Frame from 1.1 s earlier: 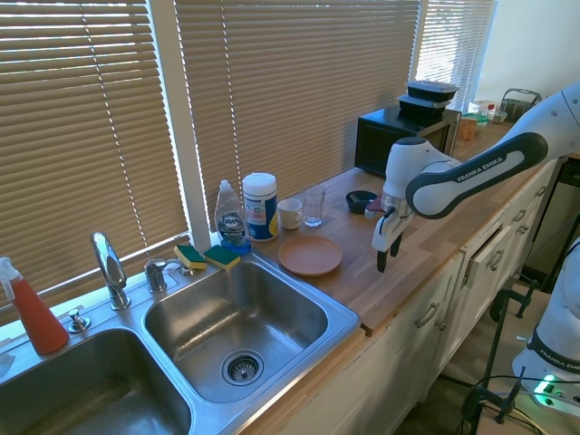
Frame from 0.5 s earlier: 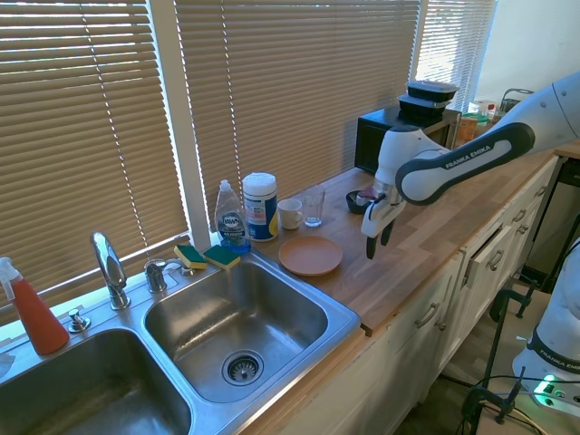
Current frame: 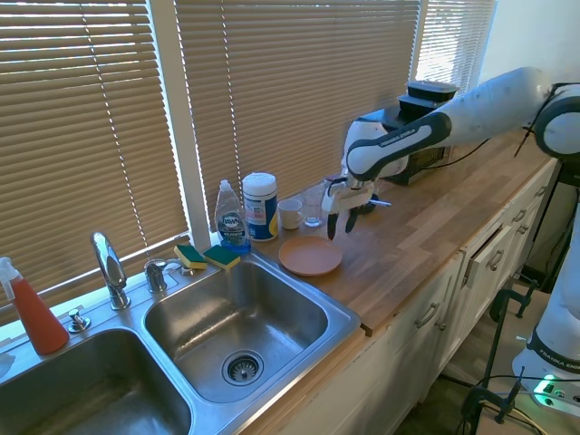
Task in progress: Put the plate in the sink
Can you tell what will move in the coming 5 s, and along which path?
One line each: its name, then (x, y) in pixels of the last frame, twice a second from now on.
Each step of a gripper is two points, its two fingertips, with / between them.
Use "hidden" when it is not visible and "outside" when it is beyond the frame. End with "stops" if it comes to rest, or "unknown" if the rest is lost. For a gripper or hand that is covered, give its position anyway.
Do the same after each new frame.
orange plate: (310, 256) (310, 256) (310, 256) (310, 256) (308, 257) (295, 264) (282, 272) (261, 296) (237, 340) (236, 353) (238, 354)
gripper: (348, 234)/(332, 240) (335, 244)/(319, 249) (334, 246)/(317, 251) (330, 249)/(320, 251) (329, 249)/(326, 250) (329, 246)/(328, 246) (322, 240)/(322, 240) (276, 276)/(276, 276) (256, 321)/(256, 321) (247, 320)/(247, 320) (244, 300)/(237, 305)

